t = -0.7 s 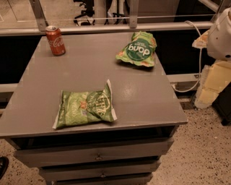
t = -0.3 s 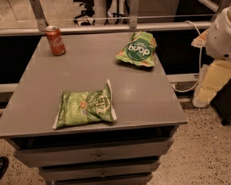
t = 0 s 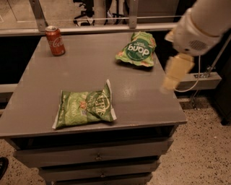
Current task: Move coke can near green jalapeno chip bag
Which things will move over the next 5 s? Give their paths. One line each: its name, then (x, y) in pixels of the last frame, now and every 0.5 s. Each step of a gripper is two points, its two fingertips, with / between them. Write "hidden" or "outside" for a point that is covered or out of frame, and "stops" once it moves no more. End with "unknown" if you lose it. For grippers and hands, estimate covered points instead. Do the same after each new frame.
red coke can: (56, 41) (56, 41) (56, 41) (56, 41) (56, 41) (56, 41) (56, 41) (56, 41) (56, 40) (64, 37) (75, 33)
robot gripper: (164, 91)/(166, 38) (125, 74)/(136, 28) (106, 66)/(122, 25) (91, 58)/(108, 25) (68, 40)/(80, 23) (53, 37)/(67, 24) (39, 35)/(53, 25) (39, 40)/(50, 29) (47, 41)/(51, 34) (55, 39)/(60, 32) (67, 35)/(71, 28)

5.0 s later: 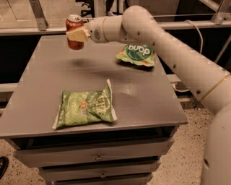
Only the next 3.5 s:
red coke can: (75, 33) (88, 52) (97, 69) (99, 72) (100, 73) (102, 74) (103, 74) (104, 74)
robot gripper: (67, 35)/(71, 28) (81, 56)/(86, 46) (91, 75)/(96, 61) (93, 79)/(98, 65) (94, 81)/(99, 66) (96, 83)/(101, 67) (106, 87)/(114, 64) (119, 93)/(133, 60)

